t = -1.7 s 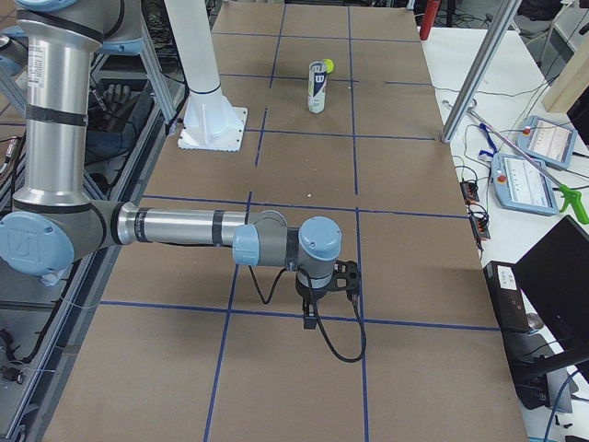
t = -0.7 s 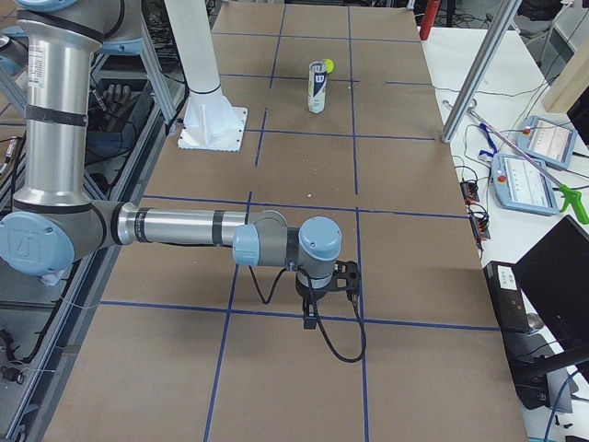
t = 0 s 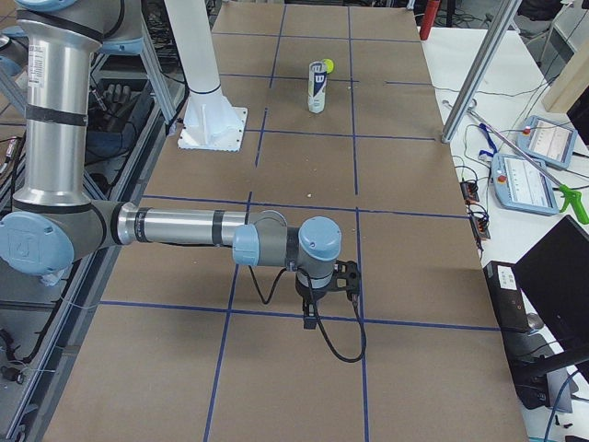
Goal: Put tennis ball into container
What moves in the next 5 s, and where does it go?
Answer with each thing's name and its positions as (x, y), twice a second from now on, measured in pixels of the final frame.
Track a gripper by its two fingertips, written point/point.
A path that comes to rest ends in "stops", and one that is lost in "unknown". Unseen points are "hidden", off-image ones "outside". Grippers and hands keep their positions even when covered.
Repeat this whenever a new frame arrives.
yellow tennis ball: (327, 66) (327, 66) (327, 66) (327, 66) (327, 66) (327, 66) (327, 66) (327, 66) (327, 66) (326, 62) (325, 52)
robot's left gripper: outside (346, 5)/(345, 13) (339, 28)/(340, 36) (333, 46)/(334, 54) (329, 56)/(330, 65) (328, 60)/(329, 70) (327, 64)/(327, 73) stops

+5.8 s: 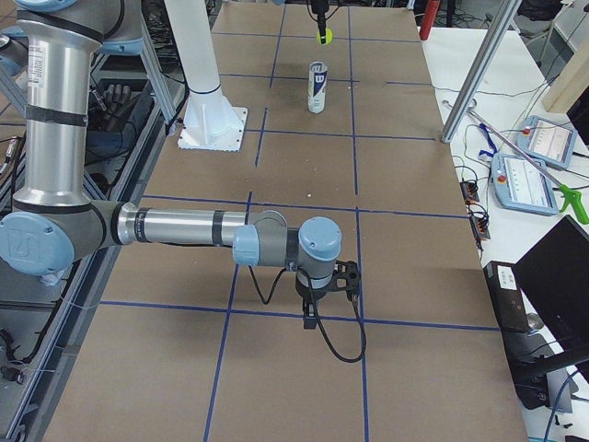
yellow tennis ball: (324, 36) (324, 42) (325, 48) (322, 54) (320, 61) (319, 71) stops
robot's left gripper: (322, 42)/(323, 48) (326, 39)/(328, 45) (322, 53)/(325, 59) (318, 59)/(321, 65) (318, 61)/(321, 67) (318, 61)/(321, 67) (317, 58)/(322, 66) (323, 52)/(324, 61) (336, 33)/(333, 43) (339, 4)/(334, 13) outside

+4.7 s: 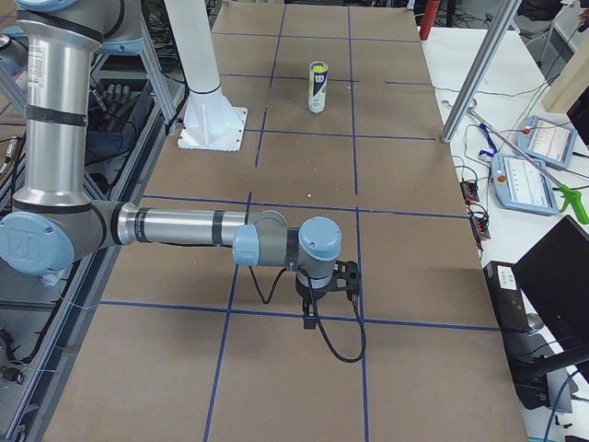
robot's left gripper: outside/(332, 4) outside outside outside stops

